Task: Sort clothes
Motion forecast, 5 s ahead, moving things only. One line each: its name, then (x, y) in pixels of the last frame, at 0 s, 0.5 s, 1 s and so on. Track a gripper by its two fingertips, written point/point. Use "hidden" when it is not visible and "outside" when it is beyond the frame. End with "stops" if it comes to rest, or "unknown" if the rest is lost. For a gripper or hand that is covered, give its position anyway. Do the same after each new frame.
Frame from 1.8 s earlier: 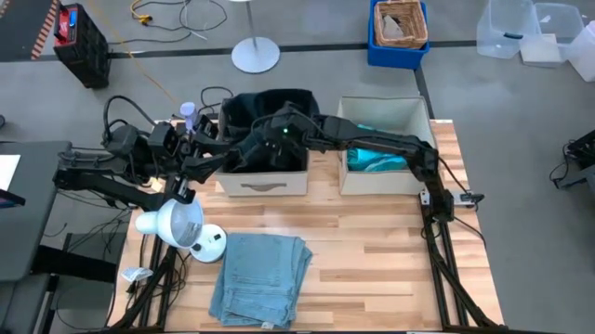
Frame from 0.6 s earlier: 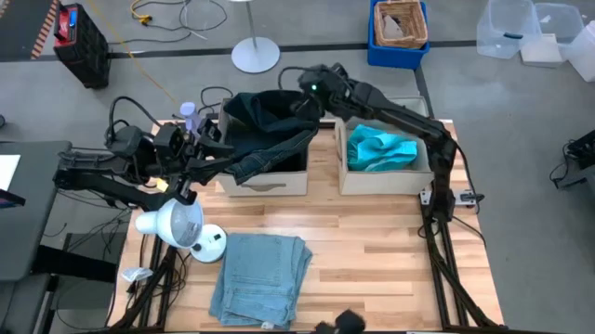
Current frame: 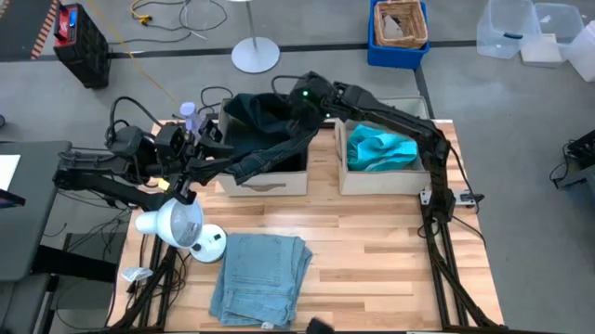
robot's left gripper: (236, 151)/(232, 160) (236, 151)/(231, 160) (236, 151)/(231, 160) (237, 152)/(233, 161) (237, 152)/(233, 161) (237, 152)/(233, 161) (237, 152)/(233, 161) (237, 152)/(233, 161) (238, 152)/(233, 162) (250, 153)/(248, 161) (284, 175)/(285, 182)
robot's right gripper: (291, 117)/(291, 117) (273, 156)/(273, 156) (287, 97)/(287, 97) (314, 97)/(314, 97) (291, 119)/(291, 119) (280, 146)/(280, 146) (283, 163)/(283, 163) (285, 161)/(285, 161) (262, 146)/(264, 144) (273, 104)/(277, 94) (325, 80)/(326, 69)

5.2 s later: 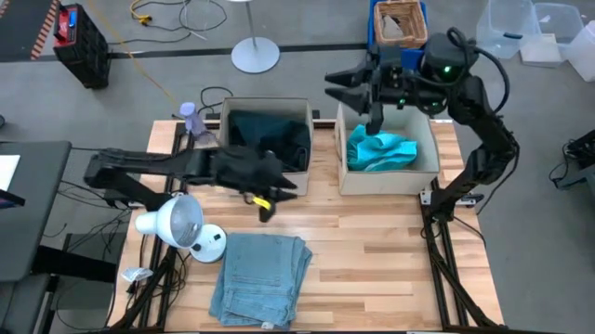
light blue jeans: (259, 280) (259, 280) (259, 280) (259, 280) (259, 280) (259, 280) (262, 279) (262, 278) (261, 278) (261, 277) (289, 258)
robot's left gripper: (296, 188)/(297, 195) (301, 215)/(301, 223) (293, 235)/(292, 242) (280, 237)/(278, 249) (275, 241)/(272, 253) (273, 239)/(272, 251) (282, 236)/(281, 248) (275, 235)/(274, 247) (269, 239)/(268, 250) (268, 242)/(268, 243) (282, 236)/(282, 238)
robot's right gripper: (326, 91)/(326, 79) (323, 111)/(323, 98) (324, 127)/(322, 114) (324, 134)/(322, 121) stops

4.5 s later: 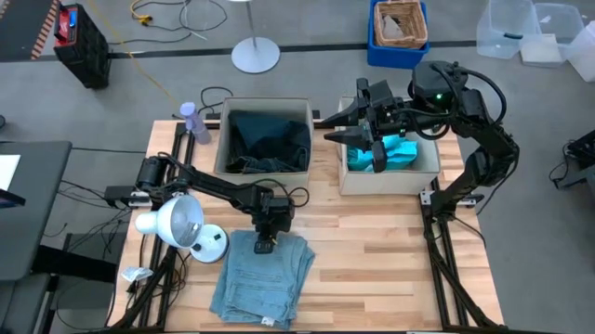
light blue jeans: (261, 277) (289, 258) (317, 239) (345, 219) (365, 172) (375, 108) (377, 111) (378, 124) (380, 136) stops
robot's left gripper: (268, 242)/(268, 243) (282, 236)/(282, 238) (309, 221)/(309, 223) (331, 197)/(331, 199) (350, 151)/(350, 153) (350, 86)/(351, 87) (368, 95)/(368, 96) (383, 109)/(383, 110) (379, 102)/(381, 104) (370, 77)/(372, 81) (330, 69)/(330, 72)
robot's right gripper: (325, 139)/(323, 126) (325, 139)/(323, 126) (327, 135)/(326, 122) (359, 114)/(356, 100) (383, 106)/(378, 92) (381, 107)/(377, 92) (380, 107)/(376, 93) (377, 112)/(373, 97) (376, 114)/(372, 100) (369, 116)/(368, 103) (347, 125)/(346, 110)

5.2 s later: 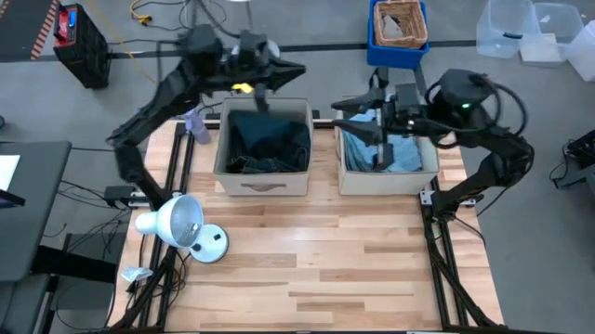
robot's left gripper: (307, 69)/(307, 69) (261, 110)/(261, 110) (225, 142)/(225, 142) (225, 157)/(225, 157) (226, 162)/(226, 162) (218, 166)/(218, 166) (214, 165)/(214, 165) (223, 161)/(223, 162) (228, 156)/(229, 162) (230, 145)/(234, 151) (227, 136)/(232, 142)
robot's right gripper: (334, 125)/(334, 109) (298, 147)/(299, 135) (345, 131)/(347, 122) (389, 150)/(389, 142) (407, 152)/(407, 146) (408, 158)/(408, 151) (408, 158)/(407, 151) (407, 162)/(407, 155) (409, 169)/(409, 168) (407, 174)/(406, 174) (408, 181)/(408, 181)

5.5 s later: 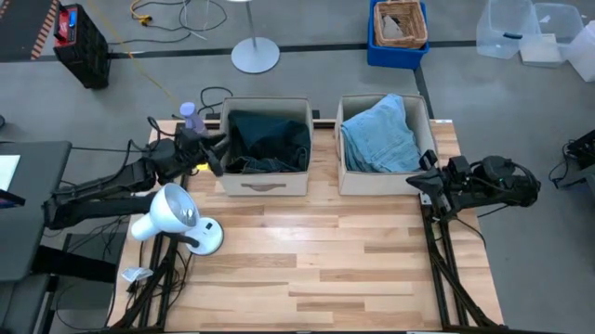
robot's left gripper: (226, 133)/(232, 139) (231, 144)/(231, 144) (230, 147)/(230, 147) (227, 153)/(227, 153) (232, 159)/(232, 159) (227, 161)/(227, 161) (223, 161)/(223, 161) (223, 162)/(223, 162) (225, 166)/(225, 166) (226, 178)/(226, 178) (227, 184)/(227, 184)
robot's right gripper: (407, 182)/(407, 182) (406, 182)/(406, 182) (407, 182)/(407, 182) (407, 182)/(407, 182) (407, 182)/(407, 181) (405, 184)/(405, 183) (402, 187)/(401, 187) (401, 187)/(401, 186) (400, 187)/(400, 187) stops

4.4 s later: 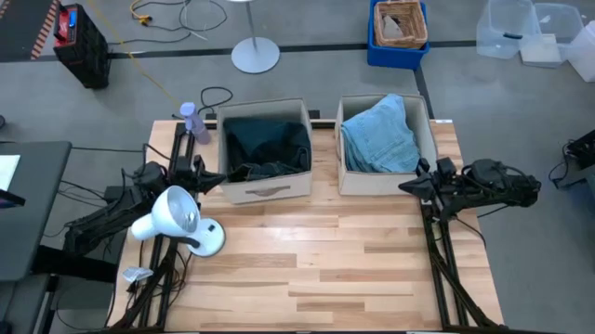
robot's right gripper: (400, 188)/(399, 187) (398, 190)/(397, 190) (403, 184)/(403, 183) (393, 190)/(393, 189) (383, 199)/(383, 199) (378, 203)/(377, 203) (375, 206)/(375, 205) stops

